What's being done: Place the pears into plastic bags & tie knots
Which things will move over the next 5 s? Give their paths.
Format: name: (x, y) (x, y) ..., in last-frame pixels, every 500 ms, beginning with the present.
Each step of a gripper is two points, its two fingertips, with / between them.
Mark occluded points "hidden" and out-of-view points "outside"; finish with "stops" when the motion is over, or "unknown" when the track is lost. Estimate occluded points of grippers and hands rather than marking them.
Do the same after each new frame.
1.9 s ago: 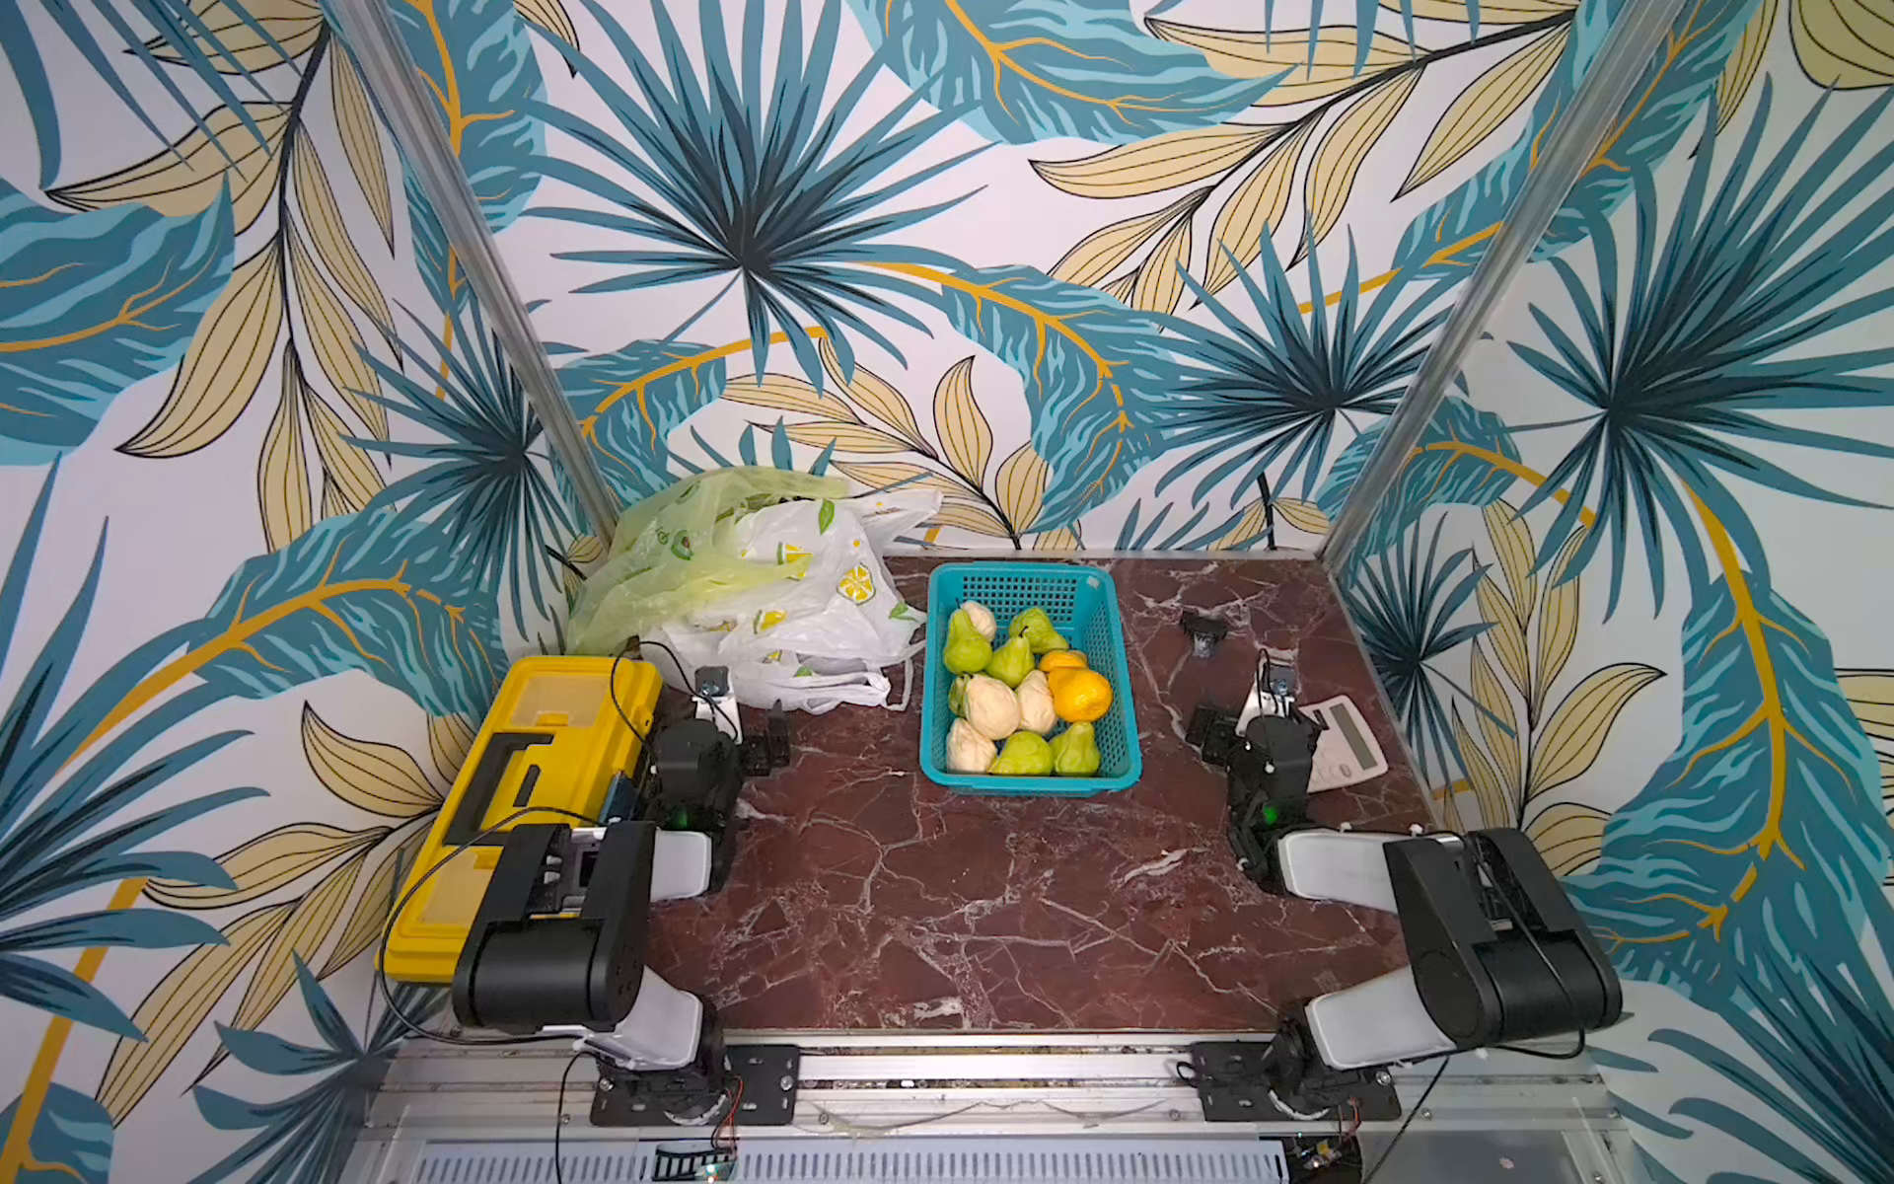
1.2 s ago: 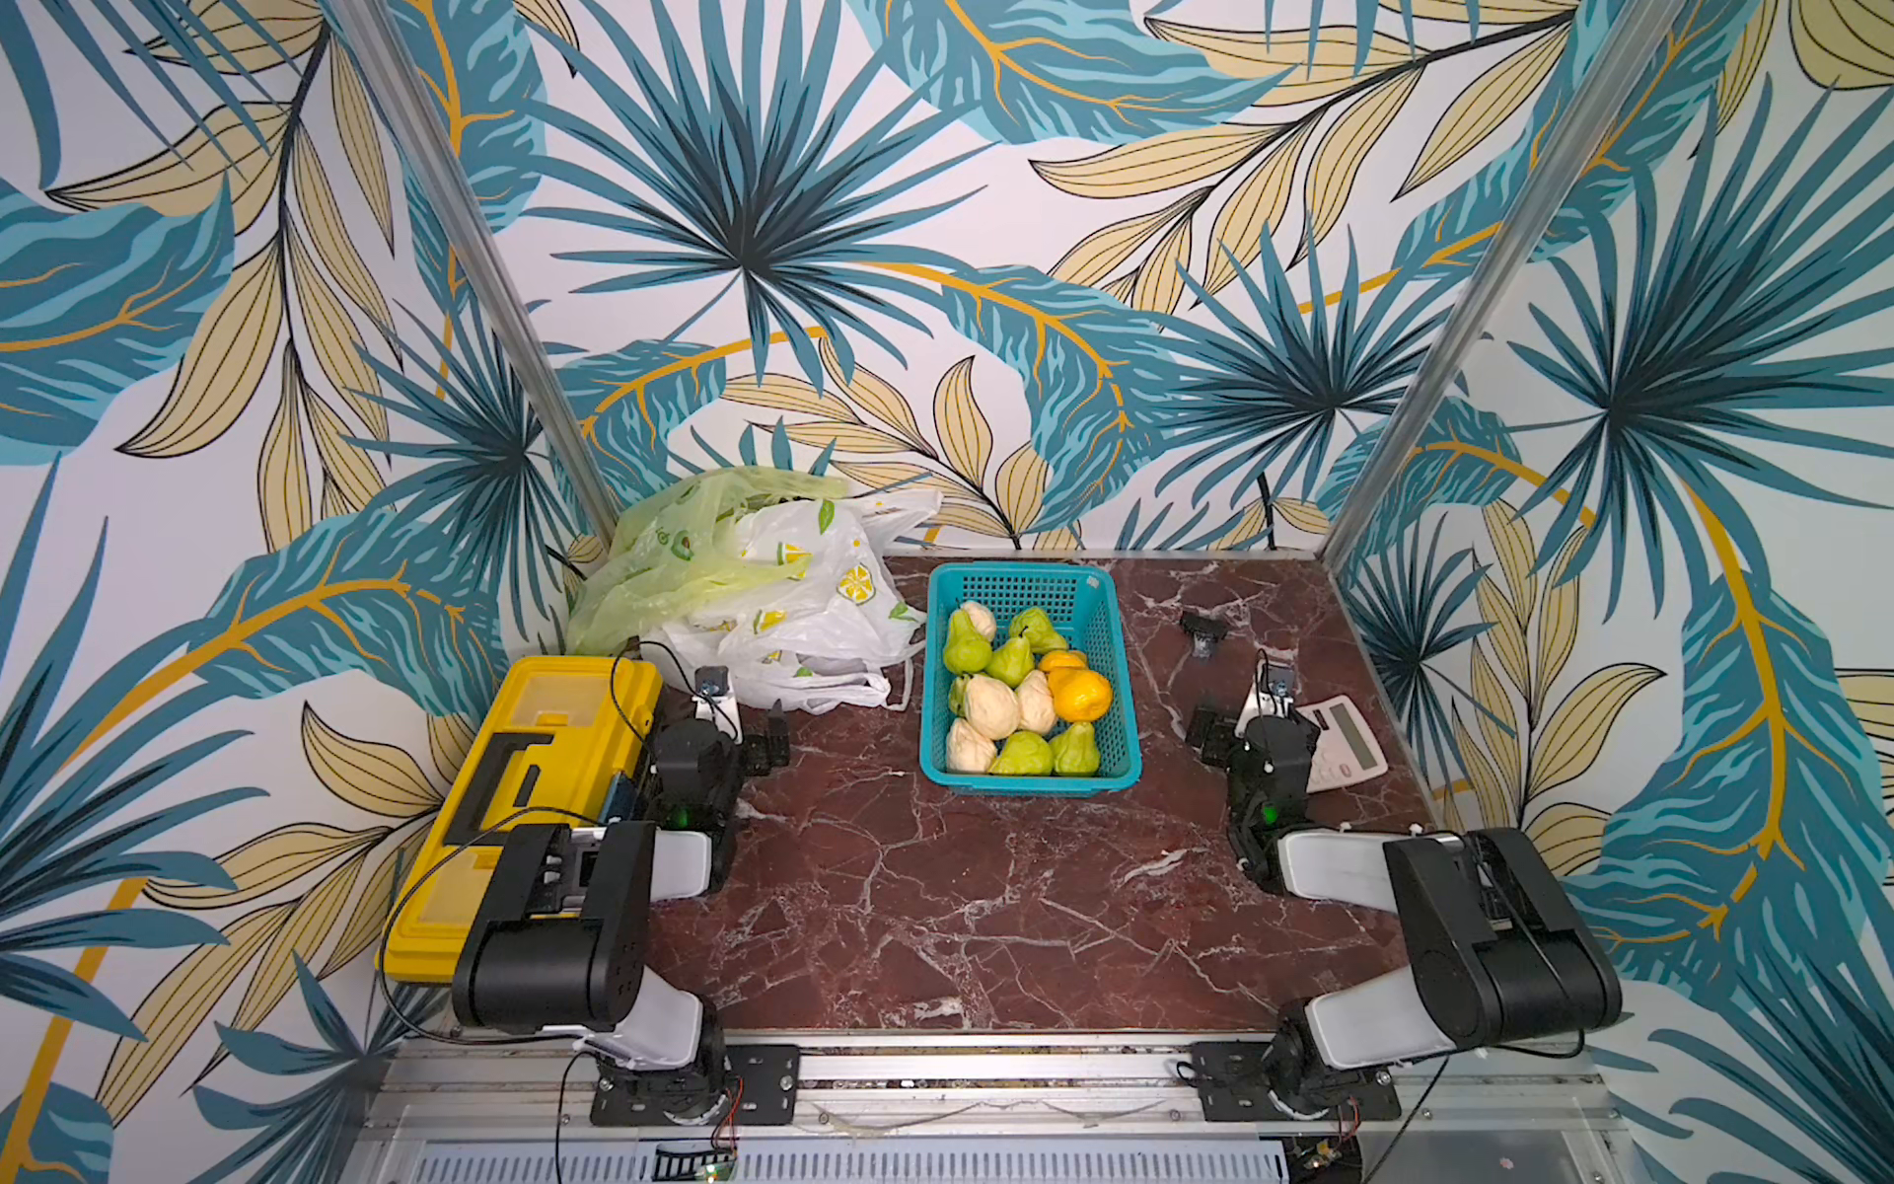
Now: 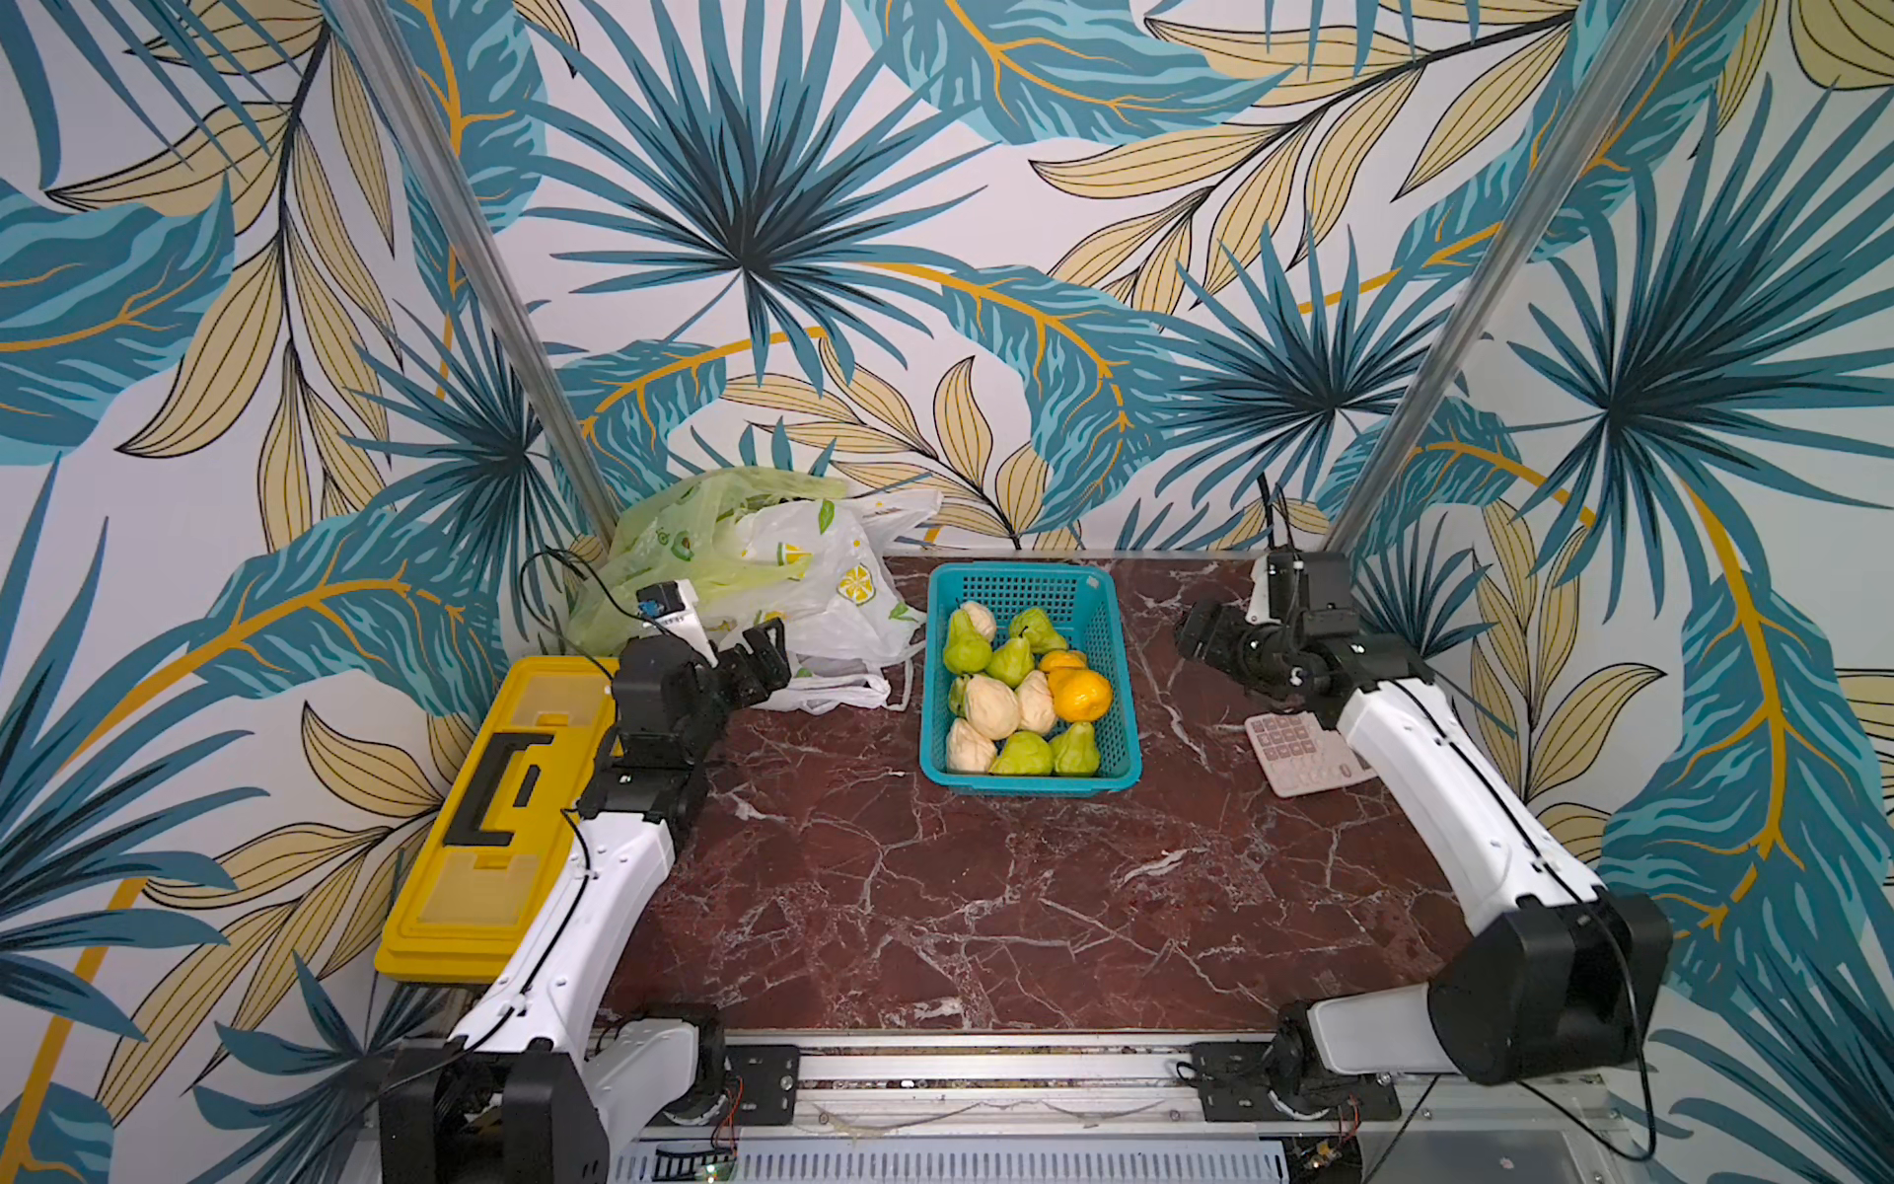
green avocado-print plastic bag: (699, 554) (699, 554) (699, 554) (699, 554) (710, 544) (766, 497) (823, 450) (876, 600) (896, 610) (891, 640) (937, 717)
teal plastic basket: (1030, 678) (1030, 678) (1053, 679) (1086, 684) stops
green pear: (1033, 628) (1033, 628) (1078, 633) (1127, 642) hidden hidden hidden hidden (1127, 642) hidden hidden
cream white pear: (988, 704) (988, 704) (1014, 697) (1045, 693) (1045, 693) (1045, 693) (1045, 693) (1045, 693) hidden (1045, 693) hidden
cream white pear: (1036, 704) (1036, 704) (1061, 706) (1092, 710) (1092, 710) (1092, 710) (1092, 710) (1092, 710) hidden (1092, 710) (1092, 710)
orange pear: (1080, 696) (1080, 696) (1106, 704) (1139, 716) (1139, 716) (1139, 716) (1139, 716) hidden hidden (1139, 716) (1139, 716)
robot's left gripper: (718, 644)/(779, 625) (799, 644)/(860, 634) (740, 606)/(806, 593) (679, 548)/(751, 533) (686, 523)/(719, 519) (674, 399)/(674, 399) (760, 432)/(760, 432) (851, 561)/(851, 561) (871, 603)/(878, 589) (769, 570)/(828, 535) (891, 543)/(957, 550)
robot's right gripper: (1175, 631)/(1235, 659) (1107, 652)/(1141, 663) (1152, 669)/(1185, 674) (1150, 631)/(1205, 643) (1092, 676)/(1145, 686) (1047, 661)/(1094, 673) (945, 605)/(989, 630) (921, 583)/(959, 625) (914, 614)/(923, 621) (946, 658)/(952, 657) (997, 716)/(1002, 712)

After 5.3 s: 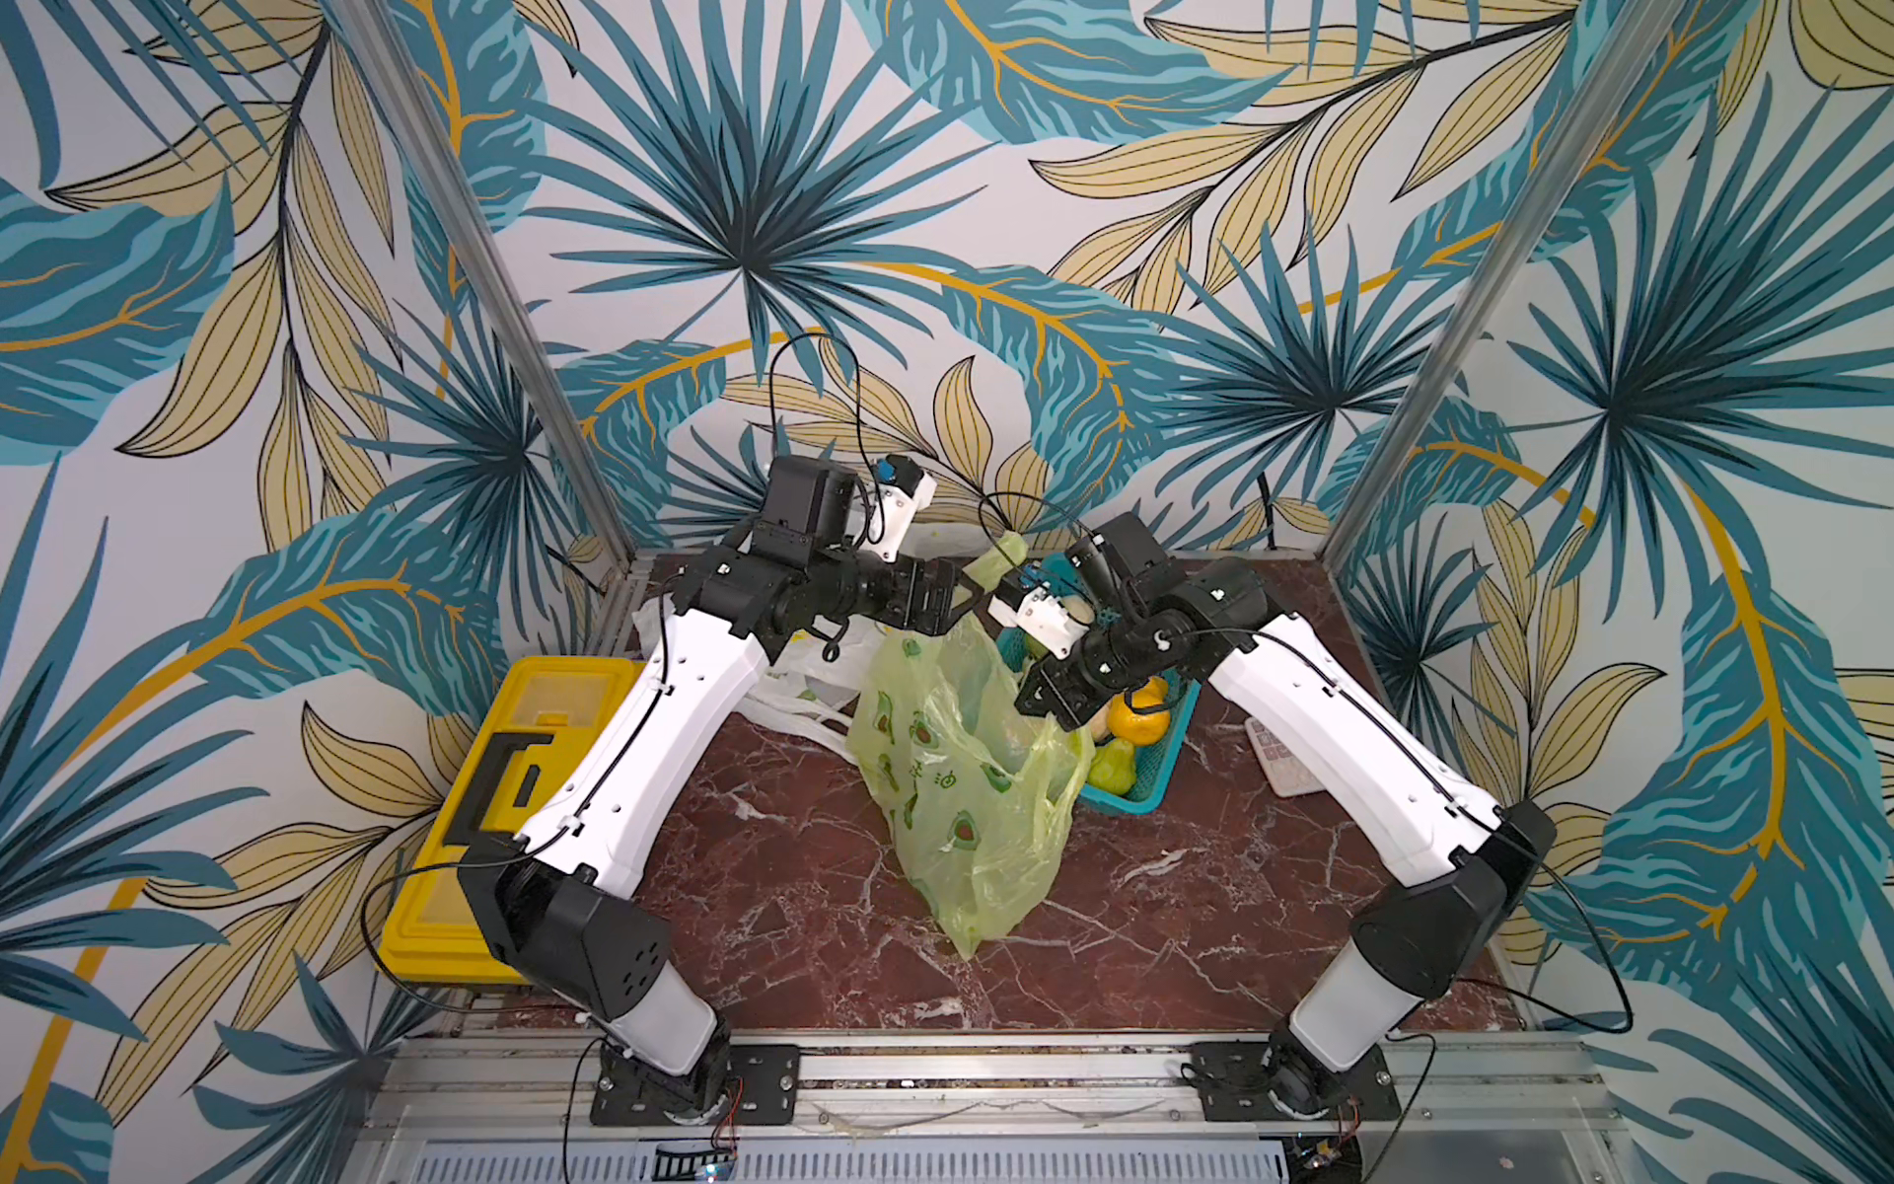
green avocado-print plastic bag: (965, 764) (965, 758) (946, 738) (932, 735) (982, 758) (955, 769) (918, 767) (917, 758) (929, 776) (929, 783) (929, 793)
white lemon-print plastic bag: (775, 633) (775, 633) (788, 627) (799, 622) stops
green pear: hidden hidden (1127, 642) (1127, 642) (1127, 642) (1127, 642) (1127, 642) (1127, 637) (1127, 613) (1057, 643) (962, 707)
robot's left gripper: (919, 576)/(983, 596) (956, 568)/(991, 589) (868, 570)/(868, 570) (843, 557)/(843, 557) (897, 606)/(897, 606) (922, 609)/(922, 609) (827, 591)/(827, 591) (854, 587)/(856, 588) (859, 608)/(861, 609) (910, 604)/(912, 605) (920, 597)/(922, 598)
robot's right gripper: (1018, 710)/(1022, 706) (1019, 703)/(1024, 698) (1100, 624)/(1146, 628) (1092, 646)/(1143, 669) (1071, 580)/(1126, 602) (1072, 580)/(1140, 596) (1086, 620)/(1144, 636) (1092, 650)/(1109, 655) (1141, 598)/(1155, 602) (989, 638)/(1002, 639) (960, 701)/(972, 704)

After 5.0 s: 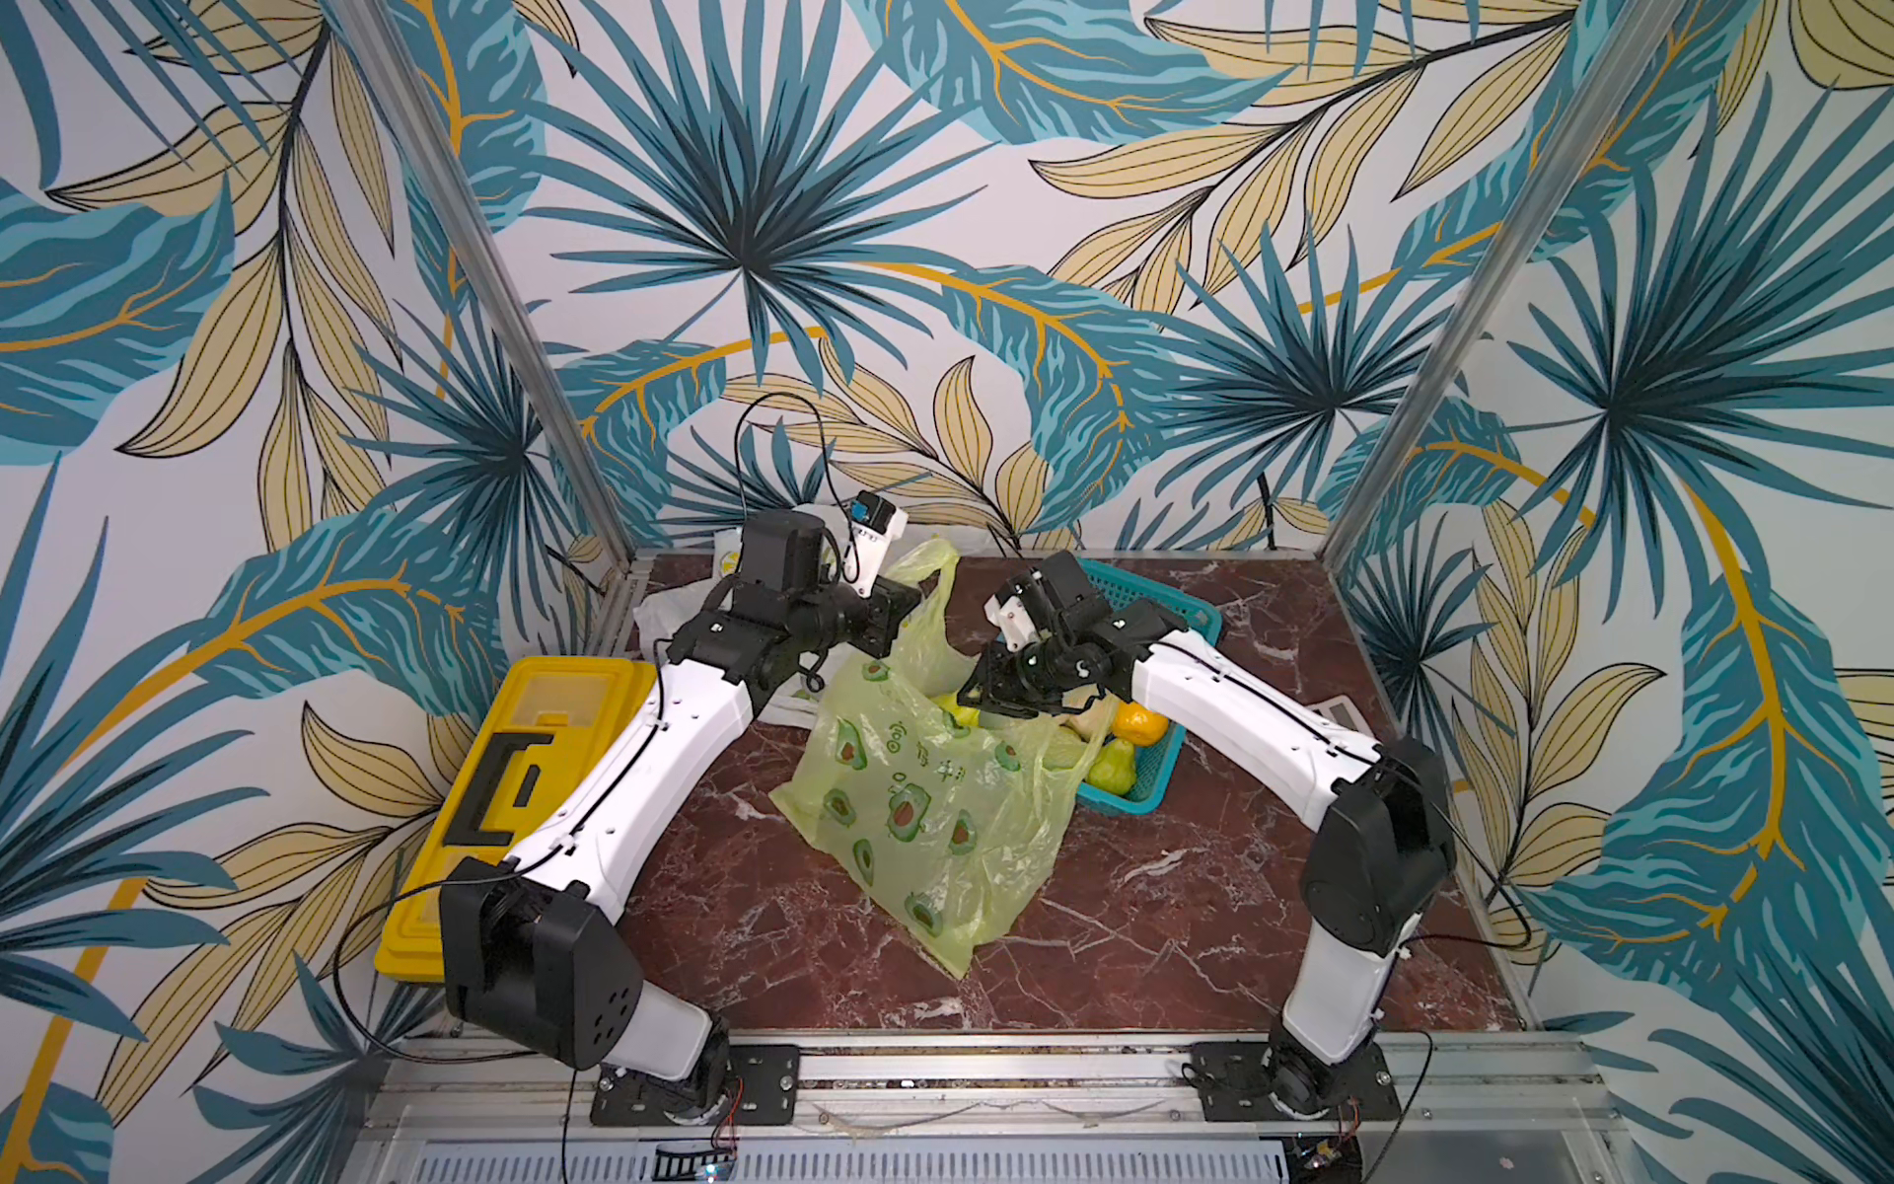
green avocado-print plastic bag: (929, 793) (920, 811) (889, 810) (885, 809) (892, 811) (898, 810) (906, 809) stops
green pear: (962, 707) (886, 806) (831, 878) stops
cream white pear: hidden hidden (1047, 695) (1072, 684) (1125, 649) (1066, 689) (949, 787) (900, 880) stops
robot's left gripper: (920, 597)/(922, 598) (869, 631)/(870, 631) (808, 626)/(809, 626) (823, 627)/(823, 627) (836, 620)/(836, 620) (879, 619)/(880, 619) (880, 616)/(880, 616) (861, 623)/(862, 623) (855, 622)/(855, 622) (859, 624)/(859, 624) (876, 629)/(876, 629)
robot's right gripper: (960, 701)/(972, 704) (956, 675)/(989, 682) (1097, 641)/(1135, 654) (1025, 677)/(1076, 682) (1096, 643)/(1128, 649) (945, 632)/(974, 640) (893, 704)/(931, 716) (1060, 631)/(1100, 647) (1124, 708)/(1177, 712) (1122, 718)/(1151, 719) (1111, 665)/(1131, 668)

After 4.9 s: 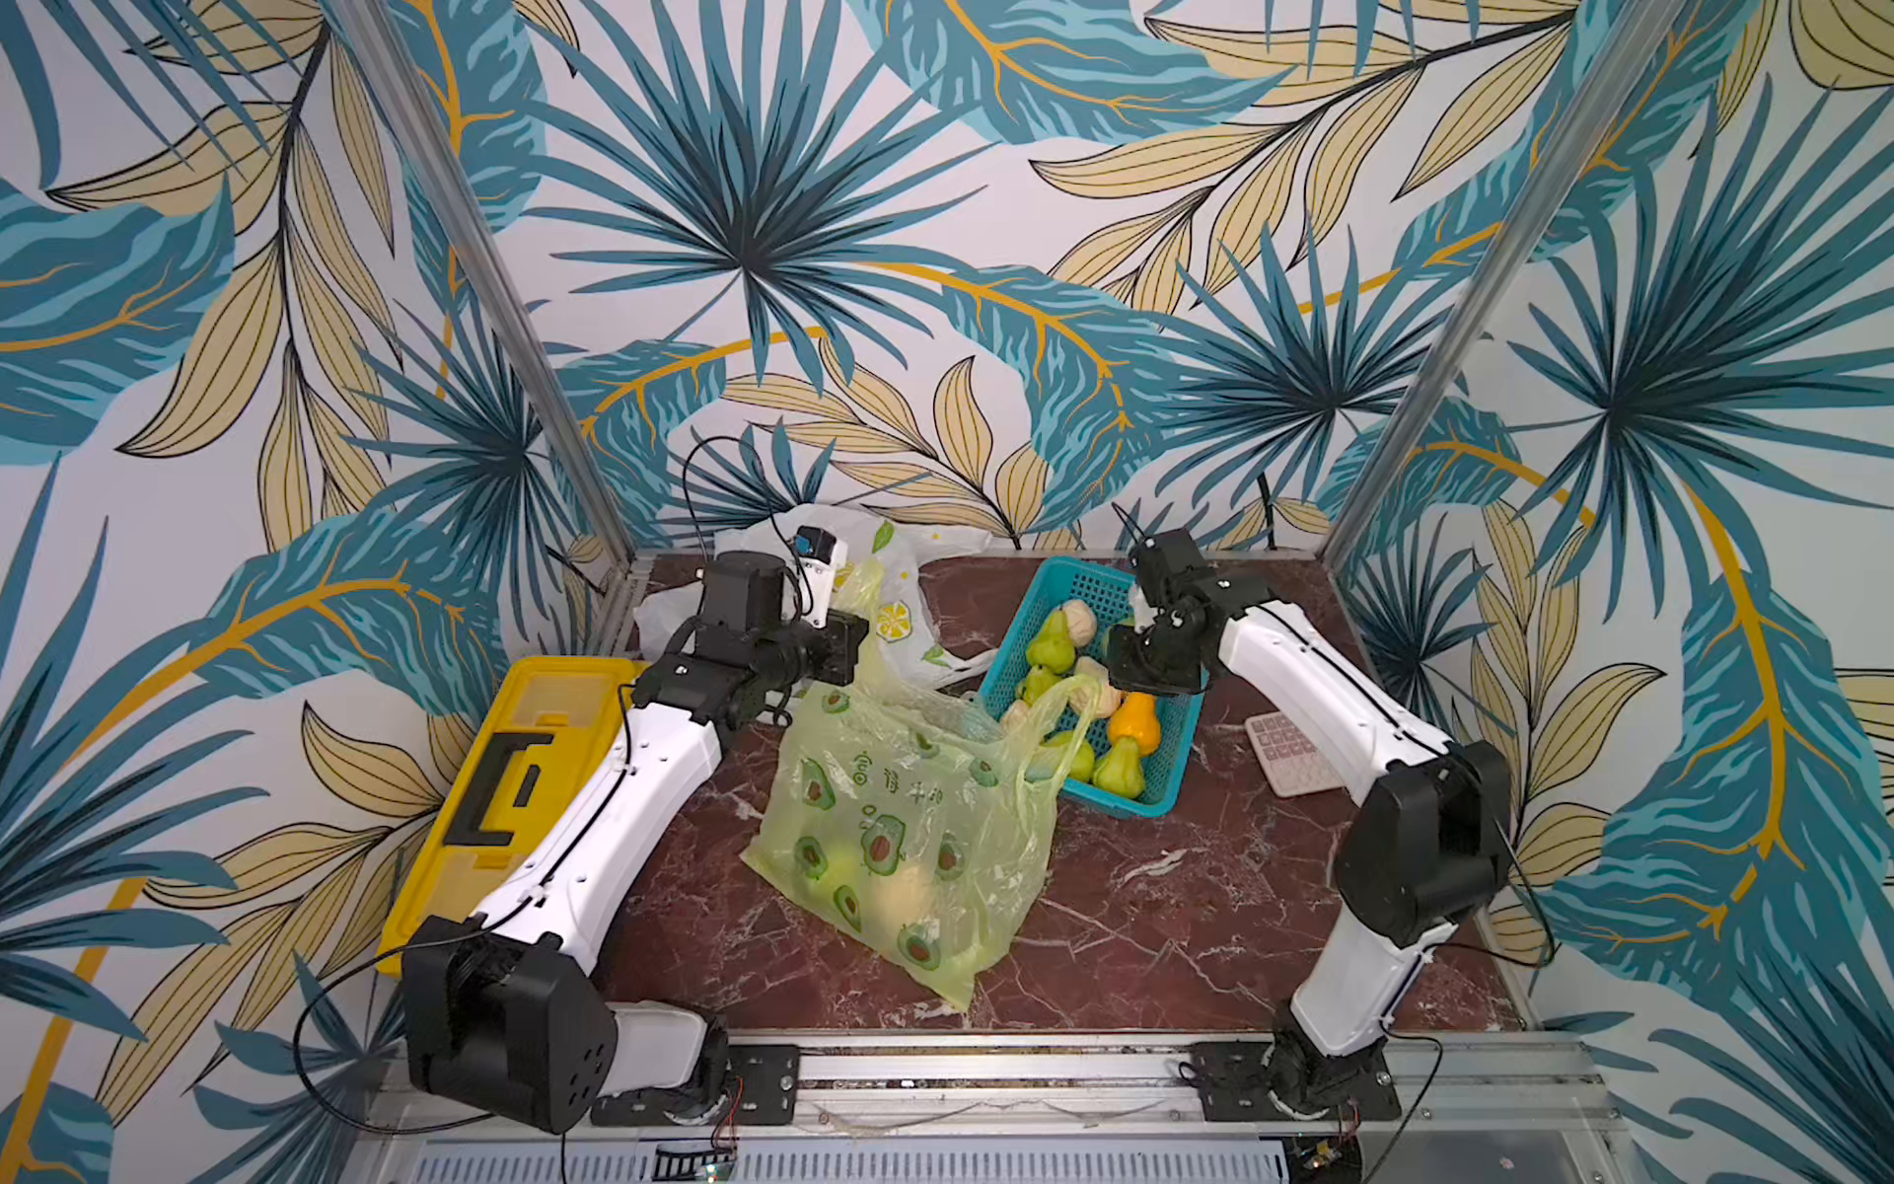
cream white pear: (1089, 690) (1092, 690) (1091, 688) (1090, 683) (1092, 678) hidden hidden (1095, 678) (1094, 681) (1093, 675) (1067, 657)
orange pear: (1133, 719) (1133, 719) (1133, 720) (1133, 722) (1109, 720) (988, 722) (930, 783) (908, 832) stops
robot's left gripper: (869, 627)/(869, 627) (906, 611)/(907, 611) (900, 633)/(900, 633) (894, 635)/(895, 636) (901, 638)/(902, 638) (920, 624)/(921, 624) (925, 631)/(926, 631) (899, 637)/(900, 638) stops
robot's right gripper: (1112, 682)/(1132, 685) (1046, 629)/(1061, 632) (1073, 633)/(1109, 646) (1113, 703)/(1166, 711) (1123, 665)/(1147, 671) (939, 666)/(960, 673) (912, 699)/(950, 713) (1051, 621)/(1098, 641) (1100, 668)/(1151, 680) (1077, 673)/(1114, 683) (1063, 617)/(1098, 628)

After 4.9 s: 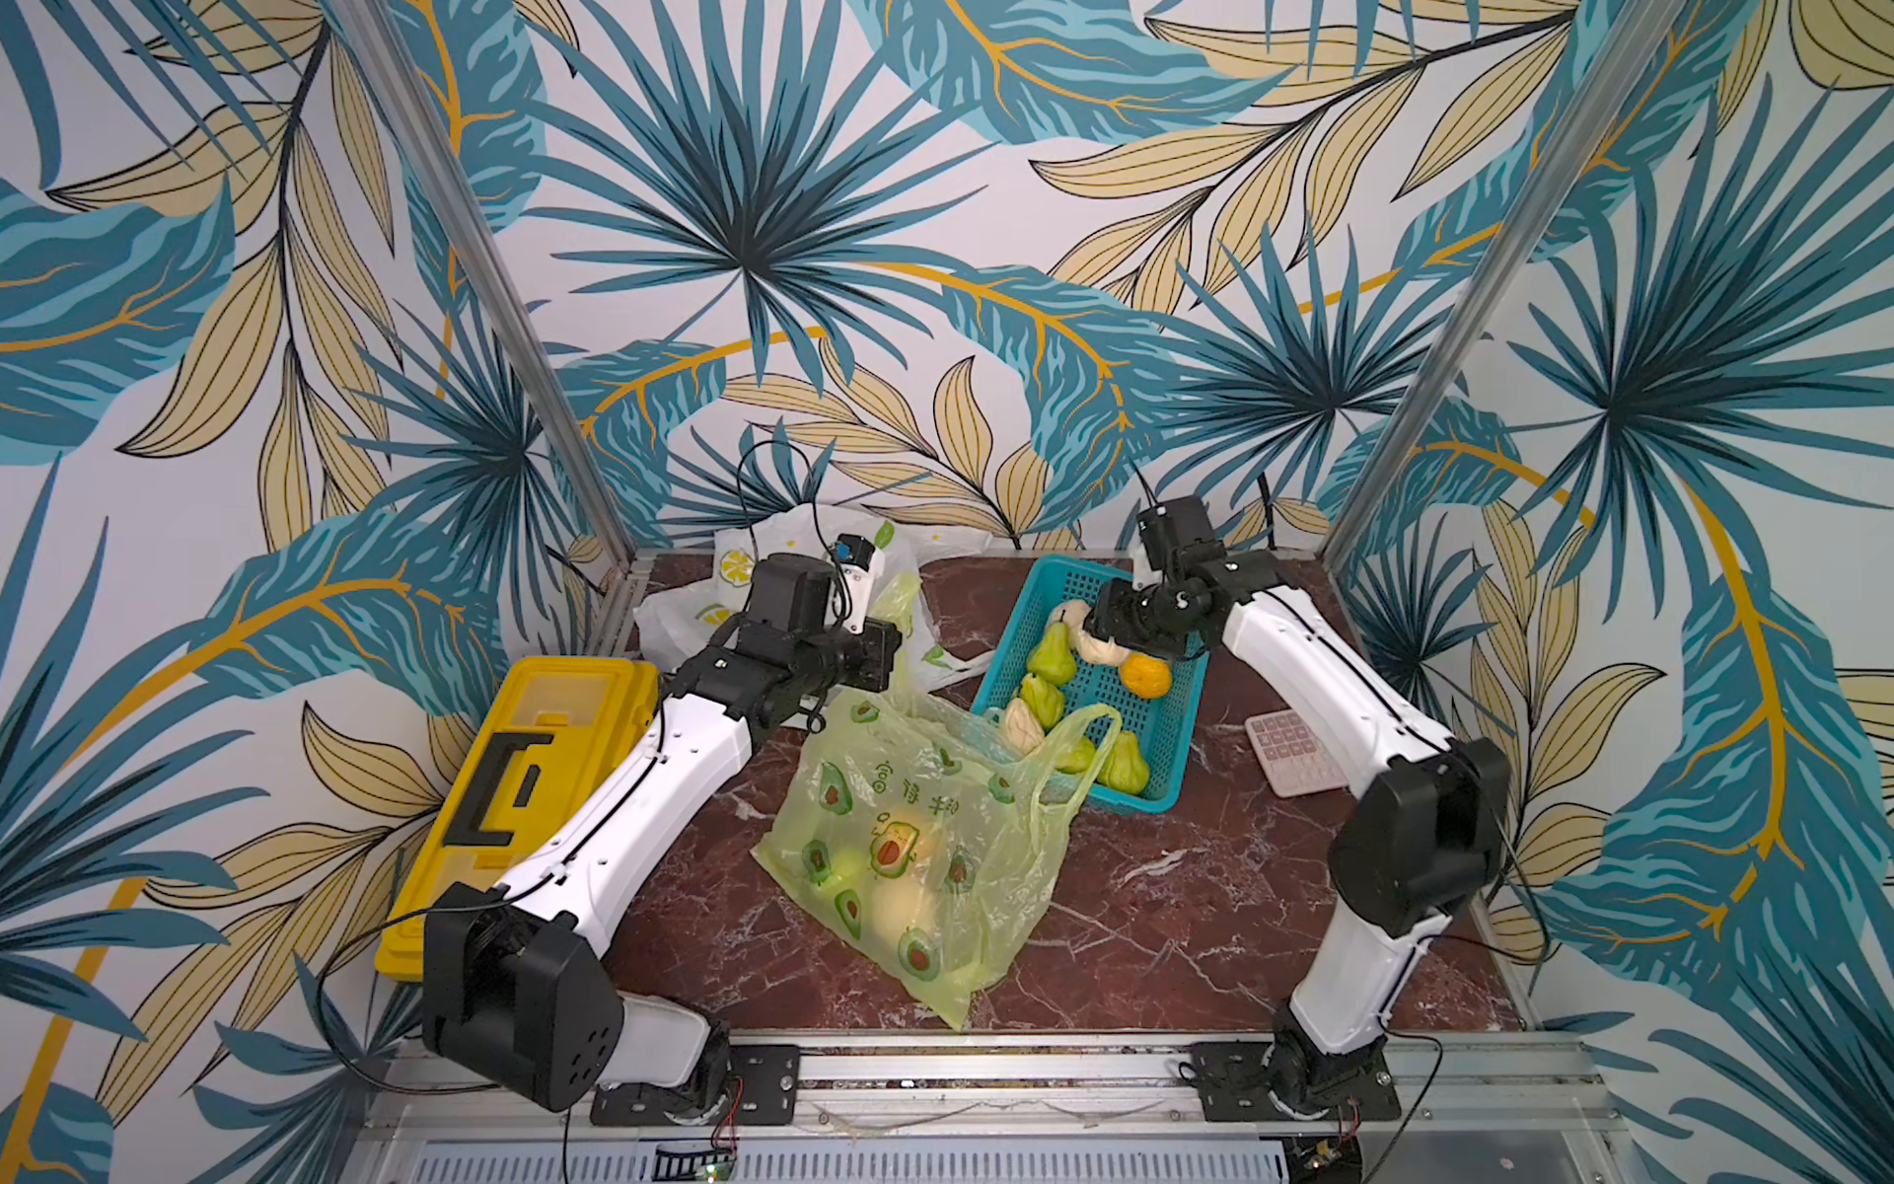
green avocado-print plastic bag: (923, 832) (923, 826) (923, 826) (923, 826) (923, 826) (926, 793) (930, 755) (935, 728) stops
teal plastic basket: (1092, 684) (1092, 684) (1092, 684) (1103, 685) (1143, 692) stops
green pear: (843, 879) (843, 879) (843, 879) (843, 879) (841, 879) (854, 847) (869, 811) (882, 784) stops
cream white pear: (900, 909) (900, 909) (900, 909) (900, 909) (900, 909) (910, 874) (922, 834) (932, 808) stops
cream white pear: (1098, 639) (944, 728) (950, 847) (947, 850) (944, 852) (948, 826) (952, 794) (950, 778) stops
orange pear: (903, 844) (903, 844) (897, 844) (896, 844) (891, 846) (899, 819) (909, 786) (917, 767) stops
robot's left gripper: (901, 639)/(902, 640) (914, 633)/(915, 634) (908, 631)/(910, 632) (892, 629)/(893, 629) (882, 633)/(883, 633) (887, 636)/(888, 636) (837, 617)/(837, 617) (900, 633)/(902, 633) (928, 637)/(930, 637) (925, 645)/(937, 648) (852, 667)/(910, 698)
robot's right gripper: (1086, 627)/(1121, 638) (918, 715)/(953, 723) (1050, 661)/(1103, 679) (1123, 715)/(1173, 731) (1124, 675)/(1187, 700) (1042, 717)/(1100, 745) (1035, 577)/(1035, 577) (1055, 601)/(1111, 601) (955, 574)/(1001, 579) (906, 576)/(912, 578) (887, 585)/(889, 586)

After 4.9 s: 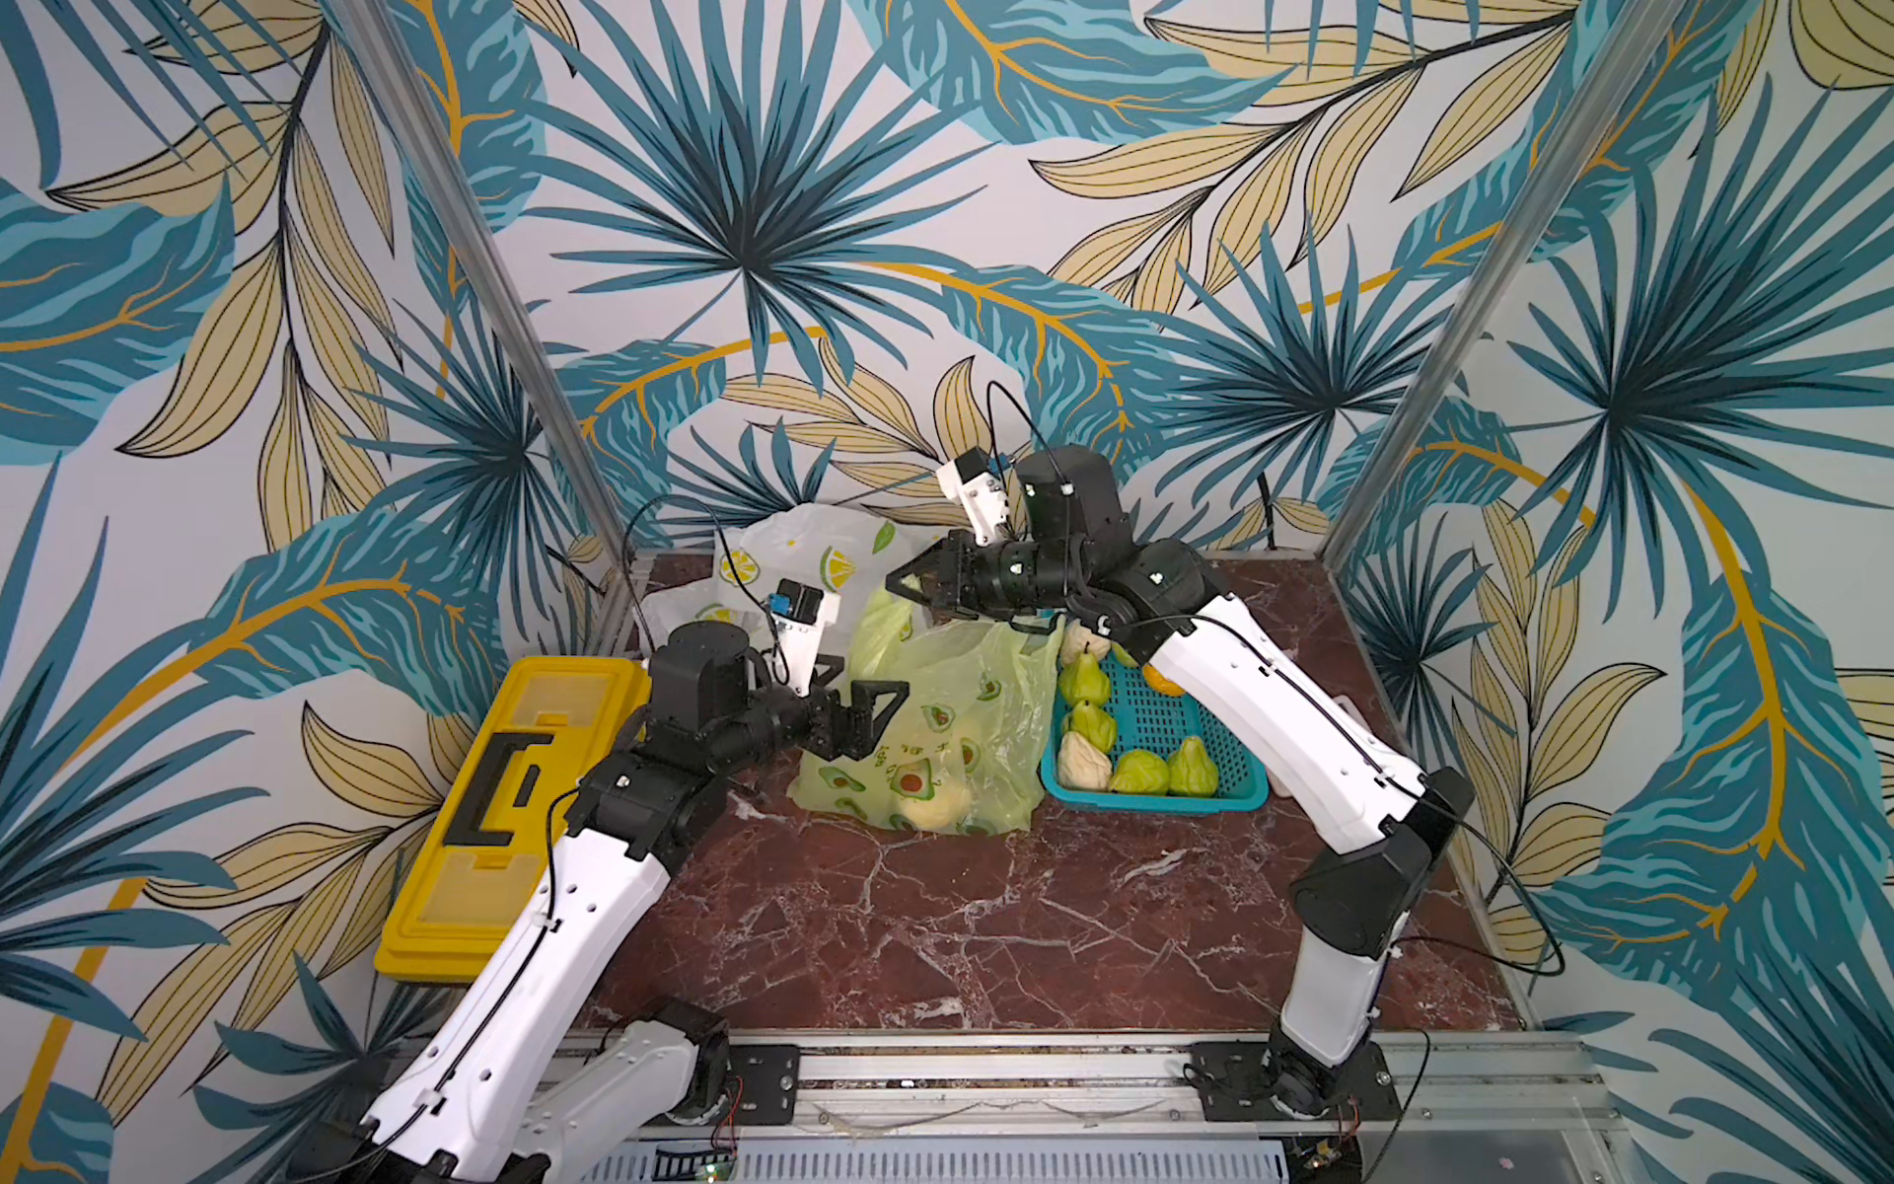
green avocado-print plastic bag: (938, 719) (938, 725) (929, 740) (926, 743) (923, 746) (920, 737) (917, 728) (914, 719) (924, 738) (933, 757) (941, 773)
green pear: (882, 781) (882, 784) (897, 817) (892, 815) (888, 814) (883, 807) (878, 800) (873, 793) (881, 793) (890, 793) (897, 793)
cream white pear: (947, 778) (950, 784) (962, 799) (959, 795) (956, 790) (957, 787) (958, 784) (959, 781) (968, 788) (978, 794) (985, 799)
robot's left gripper: (848, 665)/(906, 689) (858, 642)/(908, 696) (906, 652)/(922, 689) (904, 684)/(905, 687) (891, 671)/(891, 671) (894, 674)/(894, 674) (891, 671)/(891, 671) (861, 636)/(861, 636) (930, 690)/(933, 691) (938, 695)/(945, 706) (957, 691)/(960, 698)
robot's right gripper: (888, 583)/(890, 584) (877, 603)/(879, 604) (866, 603)/(867, 604) (866, 593)/(870, 595) (1056, 595)/(1102, 615) (975, 628)/(1032, 619) (963, 621)/(986, 616) (995, 633)/(995, 633) (973, 673)/(973, 673) (963, 711)/(964, 711) (960, 715)/(960, 715)

